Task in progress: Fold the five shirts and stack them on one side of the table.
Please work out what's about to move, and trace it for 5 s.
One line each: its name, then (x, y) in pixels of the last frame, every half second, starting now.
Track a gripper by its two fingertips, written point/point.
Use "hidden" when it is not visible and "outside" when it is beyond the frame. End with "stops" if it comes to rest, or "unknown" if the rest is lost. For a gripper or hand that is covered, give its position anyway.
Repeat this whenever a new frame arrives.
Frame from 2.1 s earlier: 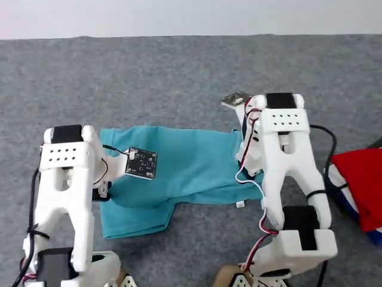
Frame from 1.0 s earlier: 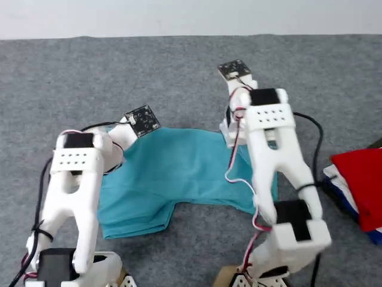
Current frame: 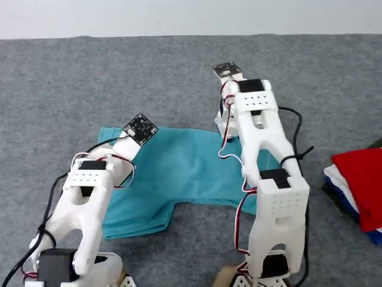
left gripper: (111, 178)/(115, 182) (112, 179)/(116, 183) (113, 180)/(117, 183) (115, 177)/(119, 181) (119, 171)/(123, 174) (122, 166)/(126, 169) stops
right gripper: (230, 141)/(242, 138) (241, 142)/(251, 139) (252, 142)/(260, 140) (256, 142)/(264, 140) (252, 139)/(260, 137) (241, 136)/(250, 133) (236, 148)/(244, 145) (238, 141)/(246, 139) (236, 149)/(243, 146) (250, 150)/(257, 148) (280, 143)/(286, 142)

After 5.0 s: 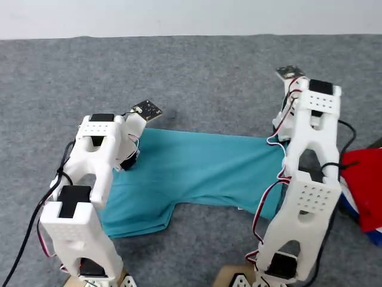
teal T-shirt: (184, 176) (185, 174) (184, 174) (185, 174) (185, 175) (184, 174) (177, 173) (178, 170) stops
right gripper: (280, 143)/(286, 142) (287, 131)/(294, 130) (283, 130)/(291, 129) (265, 137)/(272, 136) (282, 143)/(288, 142) (271, 144)/(277, 142) (207, 139)/(213, 136) (239, 124)/(246, 123) (256, 126)/(263, 124) (238, 137)/(244, 135) (261, 139)/(267, 137)

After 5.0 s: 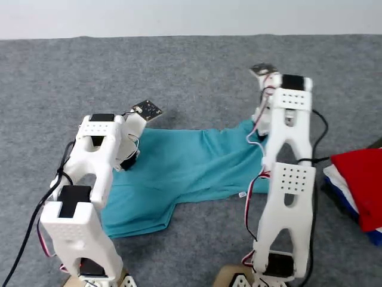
left gripper: (122, 166)/(126, 169) (123, 166)/(127, 169) (121, 158)/(126, 162) (94, 158)/(101, 160) (79, 166)/(87, 168) (81, 168)/(88, 170) (81, 168)/(88, 170) (85, 177)/(93, 180) (94, 193)/(100, 201) (113, 206)/(117, 224) (121, 210)/(124, 229)
right gripper: (261, 139)/(267, 137) (275, 143)/(282, 142) (278, 128)/(287, 126) (273, 174)/(283, 171) (266, 196)/(281, 193) (264, 197)/(277, 194) (269, 188)/(275, 186) (269, 189)/(276, 188) (269, 192)/(276, 190) stops

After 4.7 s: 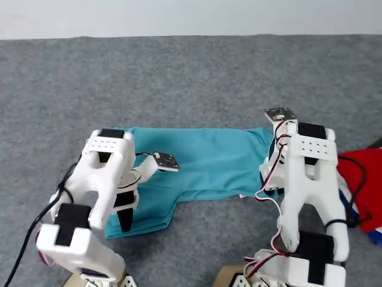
teal T-shirt: (183, 171) (183, 171) (183, 171) (183, 171) (183, 171) (181, 163) (176, 116) (175, 99) (178, 104) (179, 114) (172, 138)
left gripper: (122, 209)/(125, 231) (120, 211)/(123, 227) (118, 213)/(120, 222) (114, 208)/(116, 212) (100, 178)/(104, 182) (87, 115)/(92, 119) (29, 51)/(33, 53) (0, 29)/(1, 28) (14, 30)/(19, 30) (44, 33)/(53, 34) (90, 71)/(95, 74)
right gripper: (269, 193)/(276, 191) (269, 193)/(276, 191) (269, 193)/(276, 191) (270, 192)/(276, 190) (272, 188)/(279, 186) (288, 124)/(295, 123) (322, 66)/(334, 67) (353, 39)/(368, 44) (346, 33)/(360, 37) (317, 37)/(329, 38) (285, 69)/(297, 68)

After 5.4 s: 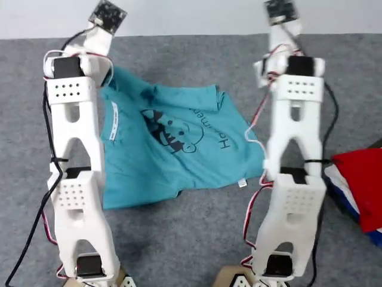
teal T-shirt: (173, 140) (174, 142) (174, 142) (174, 143) (174, 143) (175, 138) (176, 128) (177, 140) (177, 146) stops
left gripper: (101, 82)/(107, 84) (107, 107)/(113, 110) (112, 113)/(117, 116) (114, 117)/(119, 119) (115, 116)/(120, 118) (116, 104)/(122, 107) (112, 73)/(118, 76) (119, 105)/(124, 108) (120, 128)/(124, 132) (119, 136)/(122, 140) (119, 136)/(122, 140)
right gripper: (264, 83)/(278, 80) (221, 109)/(238, 104) (216, 106)/(234, 100) (212, 108)/(227, 103) (209, 113)/(217, 110) (214, 95)/(221, 92) (234, 78)/(241, 75) (242, 102)/(249, 99) (245, 117)/(253, 114) (244, 110)/(257, 105) (240, 115)/(249, 112)

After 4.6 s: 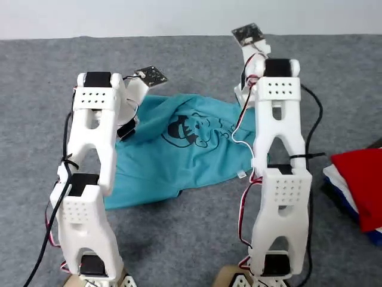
teal T-shirt: (177, 147) (177, 147) (178, 143) (182, 122) (186, 101) (197, 129) (176, 154) (184, 128) (189, 126) (187, 126) (182, 135)
left gripper: (119, 136)/(122, 140) (119, 136)/(122, 140) (118, 132)/(121, 136) (77, 77)/(84, 80) (36, 22)/(48, 24) (0, 57)/(0, 55) (0, 57)/(4, 57) (100, 41)/(109, 45) (115, 51)/(122, 55) (111, 55)/(118, 59) (97, 63)/(103, 68)
right gripper: (244, 106)/(258, 101) (239, 117)/(247, 115) (241, 93)/(248, 90) (291, 70)/(300, 69) (340, 46)/(352, 47) (381, 90)/(381, 93) (365, 91)/(378, 96) (295, 88)/(304, 87) (290, 72)/(299, 70) (283, 64)/(292, 62) (271, 92)/(279, 90)

